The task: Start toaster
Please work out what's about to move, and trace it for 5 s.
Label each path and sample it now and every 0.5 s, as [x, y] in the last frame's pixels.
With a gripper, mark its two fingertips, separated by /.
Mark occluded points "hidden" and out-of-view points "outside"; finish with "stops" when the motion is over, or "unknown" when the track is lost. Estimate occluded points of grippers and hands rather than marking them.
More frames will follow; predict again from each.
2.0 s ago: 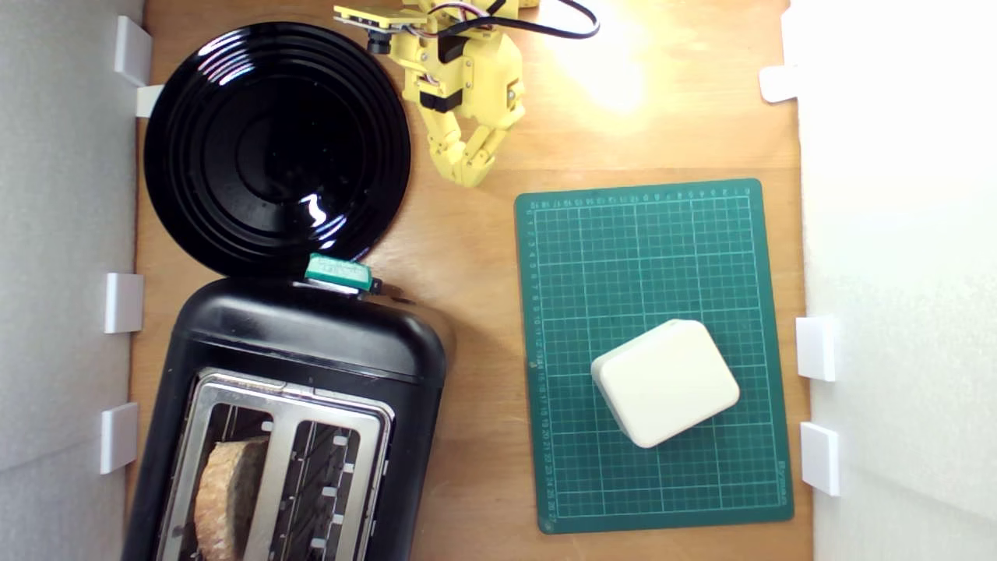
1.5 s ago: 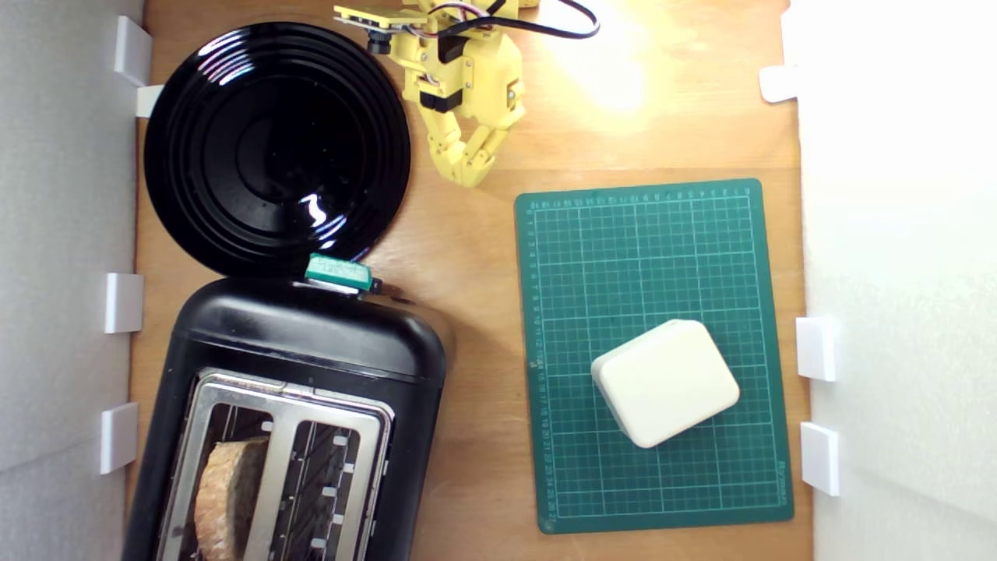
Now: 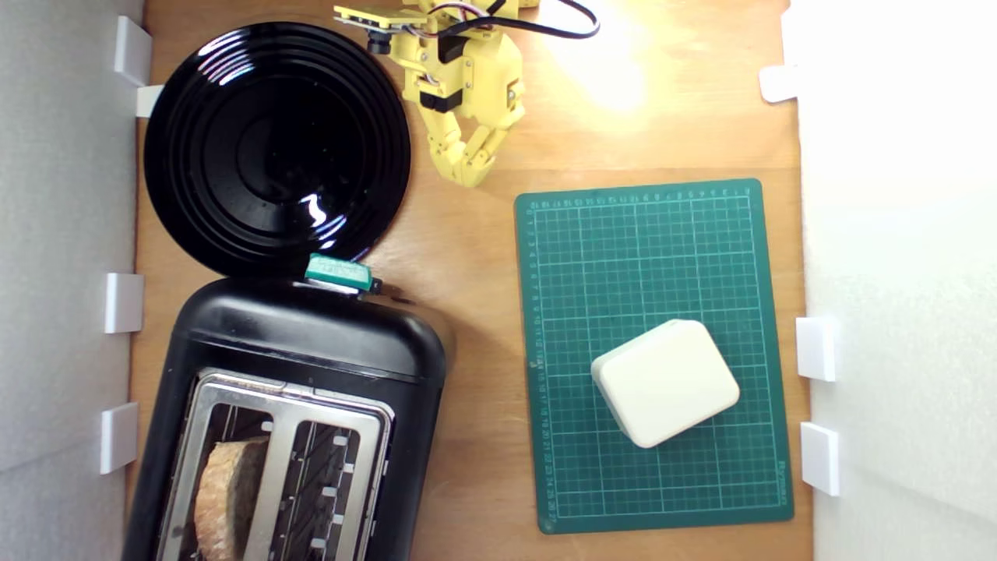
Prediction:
slice of bread: [229, 500] [229, 500] [229, 500] [229, 500] [229, 500] [229, 500] [229, 500] [229, 500] [231, 499] [235, 495] [244, 485]
yellow gripper: [461, 182]/[470, 185] [443, 180]/[453, 183] [426, 178]/[436, 181] [401, 176]/[412, 179] [351, 184]/[363, 188] [320, 213]/[332, 218] [311, 246]/[324, 252] [325, 259]/[338, 264] [329, 270]/[342, 275] [331, 280]/[344, 285] [337, 280]/[350, 284]

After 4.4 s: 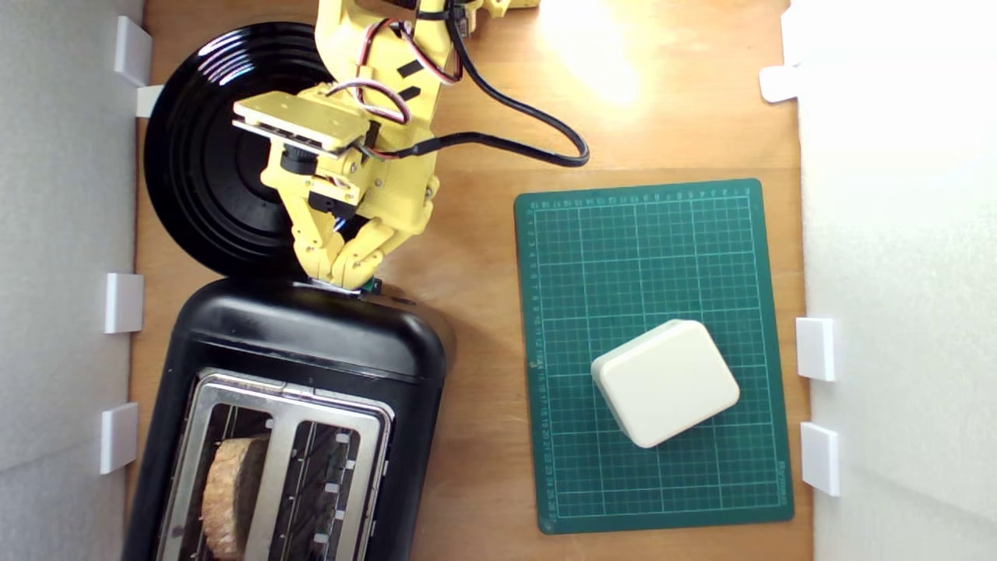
slice of bread: [234, 497] [242, 487] [250, 477] [255, 469] stops
yellow gripper: [330, 280]/[343, 285] [336, 280]/[349, 284] [342, 279]/[355, 283] [348, 281]/[360, 284] [353, 286]/[365, 289] [353, 287]/[365, 291] [352, 288]/[365, 291] [352, 288]/[365, 291] [348, 287]/[362, 290] [344, 285]/[359, 289] [385, 246]/[402, 249]

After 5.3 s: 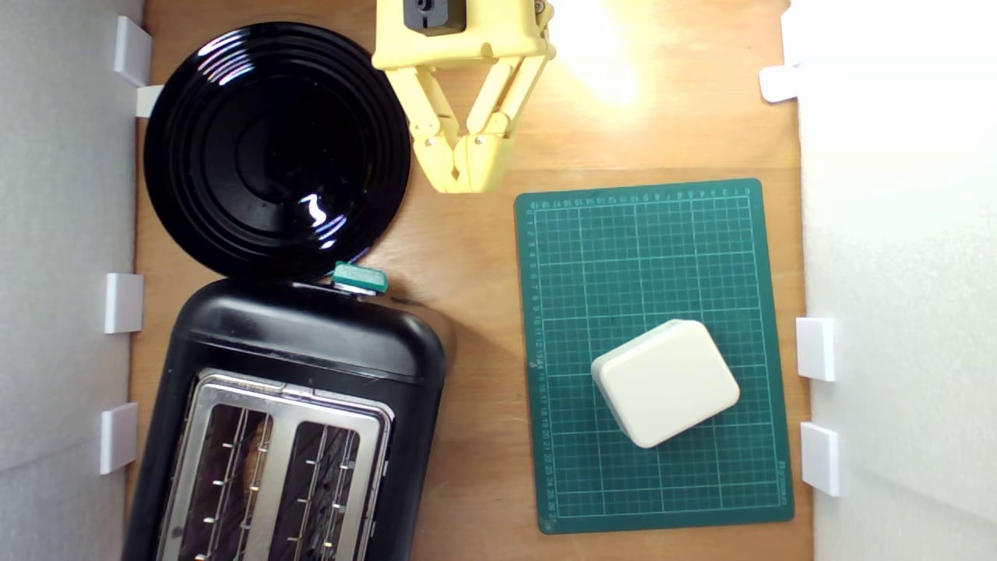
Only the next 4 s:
yellow gripper: [452, 190]/[469, 190] [483, 203]/[497, 203] [483, 206]/[494, 207] [474, 207]/[485, 208] [470, 207]/[481, 209] [474, 199]/[485, 202] [480, 185]/[489, 188] stops

